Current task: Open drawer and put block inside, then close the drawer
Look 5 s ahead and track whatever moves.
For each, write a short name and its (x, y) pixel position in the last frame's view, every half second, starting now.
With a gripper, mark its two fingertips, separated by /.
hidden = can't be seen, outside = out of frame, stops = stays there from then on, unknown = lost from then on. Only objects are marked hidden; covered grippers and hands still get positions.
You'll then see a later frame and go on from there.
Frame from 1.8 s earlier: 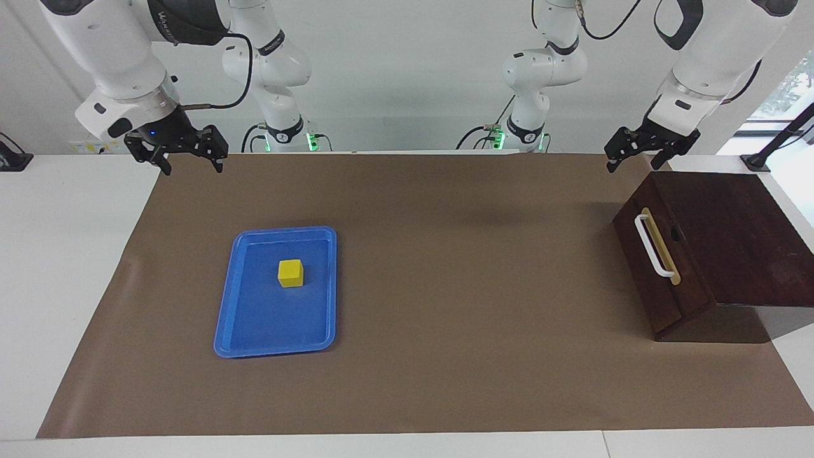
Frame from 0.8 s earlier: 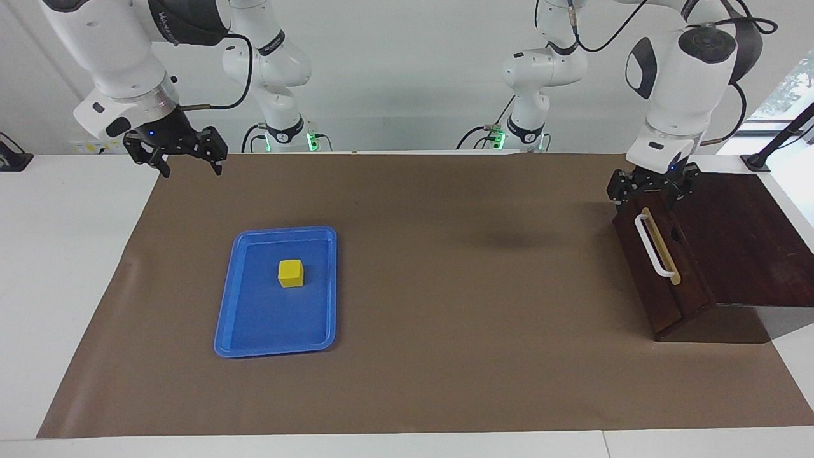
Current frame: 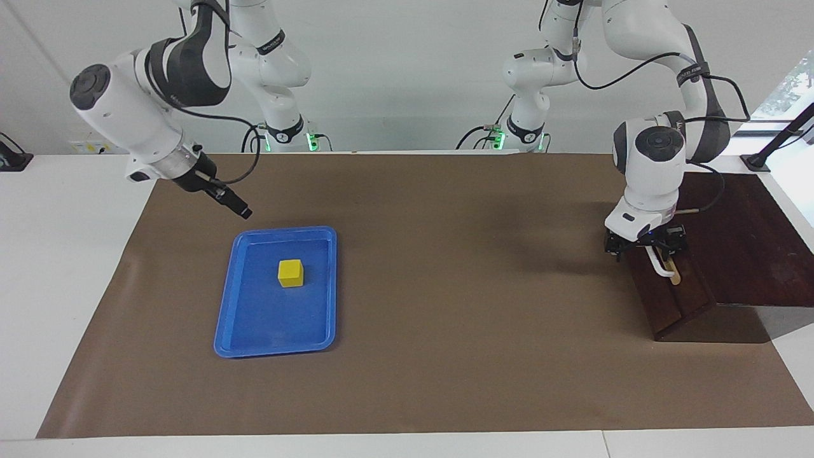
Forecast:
wooden drawer with white handle: (701, 249) (701, 249) (645, 251) stops
robot's left gripper: (620, 260)/(663, 259) (611, 262)/(652, 261) (549, 264)/(589, 264) (551, 262)/(591, 261) (535, 236)/(575, 227) (509, 191)/(542, 174) (492, 198)/(508, 170) (468, 230)/(469, 198) (469, 238)/(464, 206) stops
robot's right gripper: (224, 197)/(248, 214) (251, 231)/(257, 256) (265, 250)/(268, 278) (274, 251)/(279, 280) (278, 256)/(282, 284) (278, 258)/(281, 287) (279, 259)/(282, 287) (279, 259)/(282, 288) (281, 261)/(284, 288) (285, 264)/(287, 287) (292, 268)/(293, 285)

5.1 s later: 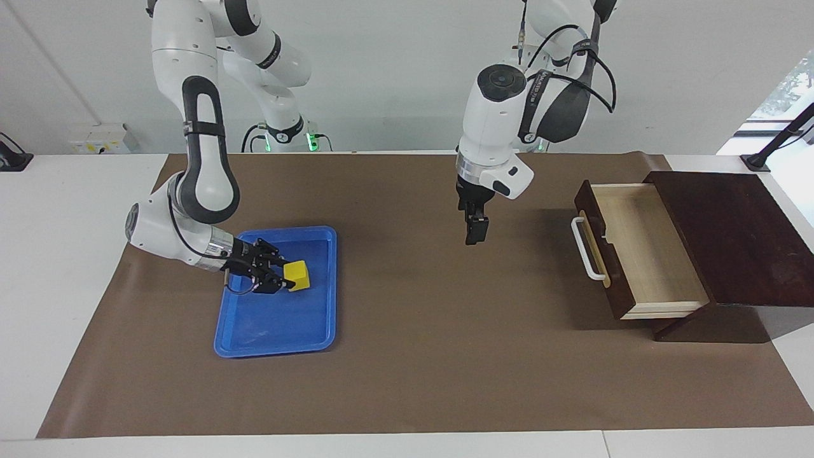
yellow block: (296, 275) (346, 259) (396, 244) (422, 236) (423, 235) (422, 235) (431, 231) (552, 202) (628, 222) (627, 232) (628, 237)
robot's left gripper: (471, 244)/(463, 212) (473, 245)/(464, 213) (458, 251)/(446, 220) (438, 253)/(427, 222) (432, 252)/(424, 225) (431, 251)/(425, 232) (436, 247)/(431, 229) (569, 218)/(561, 197) (649, 238)/(641, 219) (633, 248)/(626, 230) (639, 248)/(626, 216)
robot's right gripper: (292, 268)/(294, 285) (353, 245)/(356, 264) (412, 229)/(415, 248) (416, 227)/(419, 246) (418, 226)/(421, 245) (418, 226)/(421, 245) (409, 224)/(411, 255) (379, 230)/(383, 263) (295, 224)/(316, 247) (228, 214)/(264, 221) (181, 181)/(228, 177)

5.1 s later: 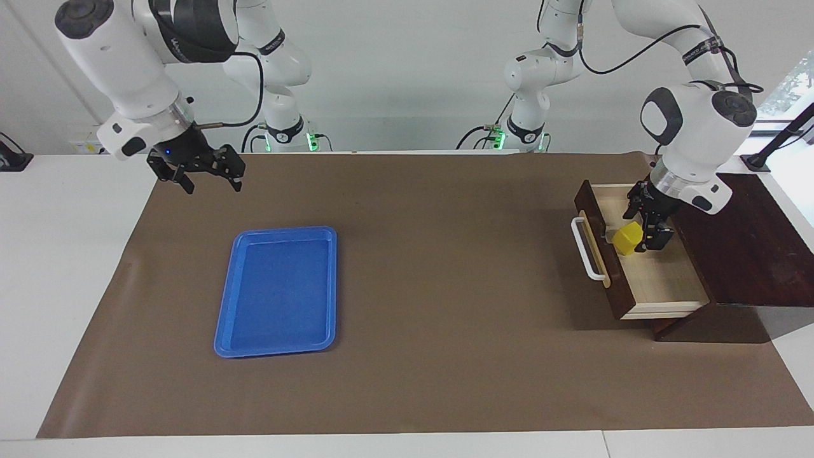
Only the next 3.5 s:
wooden drawer with white handle: (641, 251) (641, 251) (684, 248) (701, 249) stops
robot's left gripper: (627, 247)/(615, 216) (589, 257)/(580, 226) (658, 255)/(645, 224) (656, 251)/(647, 220) (628, 199)/(651, 176) (590, 185)/(628, 177) (593, 164)/(632, 159) (601, 163)/(641, 160)

